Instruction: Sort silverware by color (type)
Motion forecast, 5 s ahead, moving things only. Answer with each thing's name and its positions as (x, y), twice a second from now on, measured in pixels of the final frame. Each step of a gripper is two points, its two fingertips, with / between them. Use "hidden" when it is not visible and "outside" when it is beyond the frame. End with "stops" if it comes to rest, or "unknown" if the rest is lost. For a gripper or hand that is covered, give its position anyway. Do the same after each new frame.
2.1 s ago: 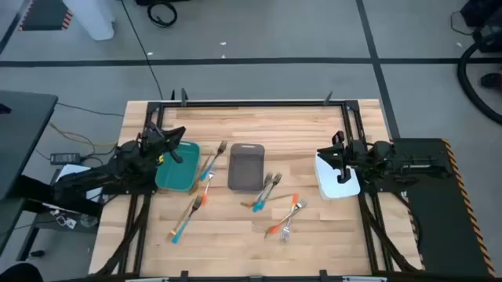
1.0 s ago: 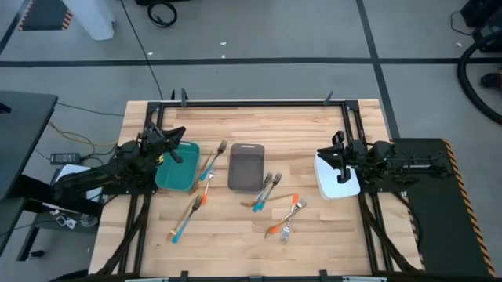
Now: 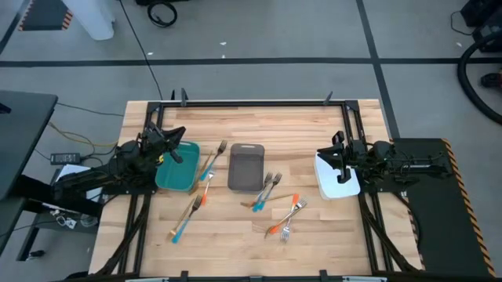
robot's left gripper: (184, 128)/(185, 129) (184, 127)/(185, 129) (184, 128)/(185, 129) (184, 128)/(185, 129) (184, 128)/(185, 129) (184, 127)/(185, 129) (184, 128)/(185, 129) (184, 128)/(185, 129) (181, 127)/(181, 128) (169, 118)/(170, 120) (180, 118)/(181, 119)
robot's right gripper: (317, 153)/(317, 150) (317, 153)/(317, 150) (317, 153)/(317, 150) (317, 153)/(317, 150) (317, 153)/(317, 150) (317, 153)/(317, 150) (319, 152)/(319, 149) (319, 154)/(318, 151) (319, 140)/(319, 137) (312, 141)/(312, 139) (293, 149)/(294, 146)

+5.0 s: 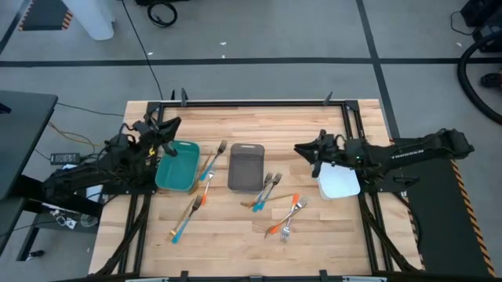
robot's left gripper: (180, 118)/(181, 119) (185, 120)/(186, 122) (188, 119)/(192, 124) stops
robot's right gripper: (293, 149)/(294, 146) (277, 167)/(278, 164) (274, 187)/(274, 183) (273, 210)/(273, 206) (276, 224)/(275, 216) (282, 224)/(281, 218) (283, 223)/(281, 217) (283, 226)/(281, 221) (283, 224)/(282, 222) (283, 221)/(283, 219) (278, 219)/(278, 217)

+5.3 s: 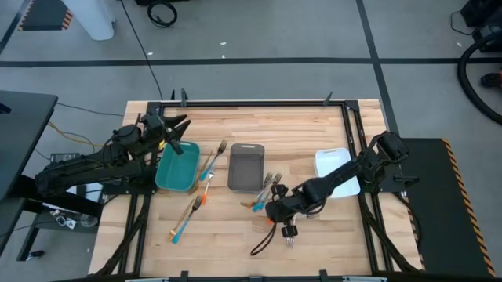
wooden fork: (276, 209) (274, 200) (285, 186) (304, 174) (319, 171) (329, 169) (335, 170) (336, 170) (336, 170) (334, 171) (332, 172)
robot's right gripper: (272, 217)/(271, 215) (266, 206)/(265, 204) (275, 185)/(276, 183) (297, 170)/(297, 168) (312, 167)/(313, 165) (325, 168)/(326, 166) (330, 169)/(331, 167) (336, 169)/(337, 168) (338, 169)/(339, 168) (338, 173)/(339, 172) (334, 172)/(335, 171)

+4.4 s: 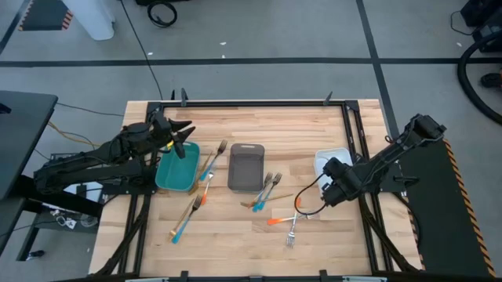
robot's right gripper: (339, 173)/(340, 171) (333, 172)/(335, 170) (335, 173)/(337, 172) (337, 174)/(338, 172) (334, 173)/(335, 171) (330, 170)/(331, 168) (328, 170)/(329, 169) (325, 174)/(328, 171) (323, 170)/(327, 166) (315, 168)/(320, 164) (295, 173)/(298, 167)

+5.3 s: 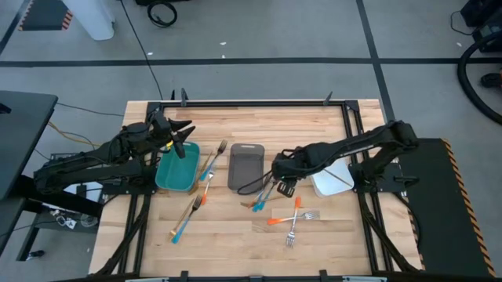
orange-handled fork: (293, 218) (293, 218) (293, 218) (293, 218) (293, 218) (293, 218) (293, 218) (293, 218) (293, 216) (287, 216) (272, 215)
robot's left gripper: (192, 121)/(195, 126) (192, 121)/(195, 126) (201, 131)/(203, 137) (214, 141)/(216, 146) (216, 145)/(218, 150) stops
robot's right gripper: (284, 178)/(287, 172) (274, 190)/(276, 184) (271, 200)/(273, 193) (279, 210)/(280, 203) (283, 216)/(284, 209) (285, 219)/(286, 212) (291, 222)/(292, 215) (294, 219)/(294, 217) (293, 218)/(293, 217) (287, 217)/(287, 217) (271, 217)/(271, 216)

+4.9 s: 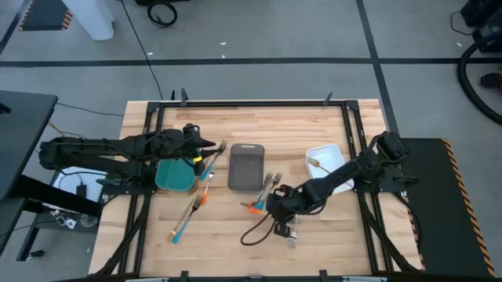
orange-handled fork: (274, 215) (260, 211) (248, 201) (242, 191) (239, 181) (237, 170) (238, 159) (239, 151) (242, 154) (245, 158) (245, 161)
robot's left gripper: (216, 144)/(218, 150) (216, 144)/(218, 150) (215, 141)/(217, 147) (213, 137)/(216, 143) (215, 134)/(218, 141) (217, 132)/(220, 139) (210, 125)/(213, 131) (206, 123)/(210, 129) stops
robot's right gripper: (273, 216)/(273, 216) (257, 211)/(257, 210) (245, 201)/(245, 201) (239, 192)/(239, 192) (235, 188)/(235, 187) (235, 169)/(235, 169) (236, 154)/(236, 154) (236, 151)/(236, 150) (241, 154)/(241, 153) (245, 156)/(245, 156) (245, 160)/(246, 160)

